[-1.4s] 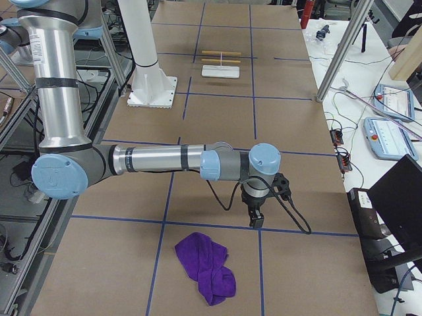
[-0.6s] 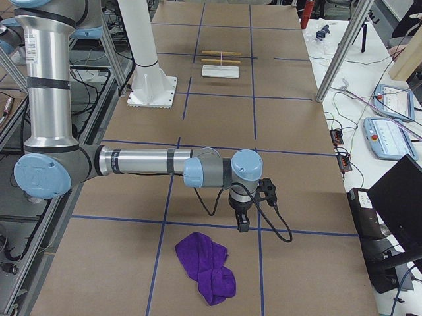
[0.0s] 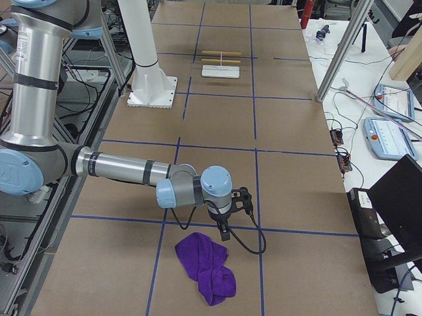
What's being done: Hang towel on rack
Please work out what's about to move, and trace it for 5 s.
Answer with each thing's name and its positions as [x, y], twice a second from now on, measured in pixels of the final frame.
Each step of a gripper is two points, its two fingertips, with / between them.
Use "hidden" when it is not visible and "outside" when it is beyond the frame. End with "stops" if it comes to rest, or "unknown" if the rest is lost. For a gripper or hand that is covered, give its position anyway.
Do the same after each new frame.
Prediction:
purple towel: [206, 266] [206, 266] [206, 266] [206, 266] [206, 266] [206, 266] [206, 266] [206, 266] [206, 266] [206, 260] [206, 251]
robot's right gripper: [220, 213]/[225, 235] [211, 209]/[213, 230] [205, 217]/[205, 236] [203, 225]/[202, 242] [203, 234]/[203, 236] [204, 233]/[204, 233] [205, 225]/[205, 236] [204, 221]/[204, 241] [202, 225]/[202, 243] [200, 234]/[200, 241] [200, 221]/[200, 221]

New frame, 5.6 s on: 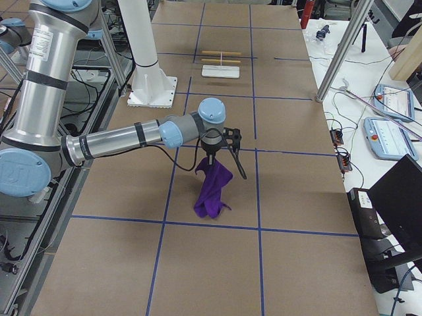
purple towel: [213, 188] [219, 137] [225, 86] [228, 65] [230, 56] [229, 55] [227, 55] [226, 55] [226, 59] [227, 64] [227, 66]
robot's left gripper: outside outside [241, 13]/[242, 11] [238, 27]/[242, 25] [231, 39]/[239, 37] [229, 42]/[239, 40] [230, 42]/[239, 40] [231, 43]/[237, 42] [233, 43]/[233, 43] [233, 43]/[233, 43] [226, 39]/[226, 39]
robot's right gripper: [211, 159]/[211, 159] [223, 96]/[223, 97] [224, 58]/[223, 58] [225, 43]/[225, 43] [227, 34]/[227, 34] [224, 33]/[224, 33] [222, 33]/[222, 33] [222, 33]/[222, 33] [221, 33]/[221, 33] [219, 33]/[220, 41] [217, 43]/[217, 60]

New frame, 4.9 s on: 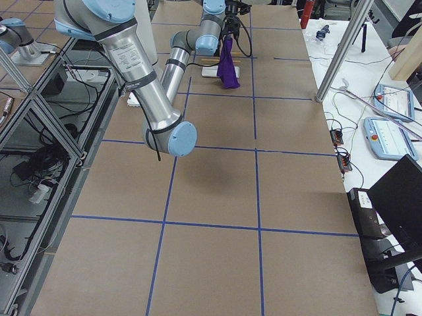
robot's left gripper: [228, 41]/[228, 41] [226, 32]/[226, 32] [228, 25]/[228, 25] [228, 25]/[231, 24] [233, 18]/[235, 18] [241, 7]/[239, 11] outside outside outside outside outside
robot's right gripper: [216, 39]/[217, 55] [223, 54]/[222, 71] [232, 70]/[229, 87] [239, 91]/[236, 107] [239, 129]/[239, 146] [239, 174]/[243, 194] [233, 201]/[237, 224] [232, 204]/[236, 227] [231, 204]/[233, 228] [230, 203]/[231, 226] [228, 202]/[229, 226]

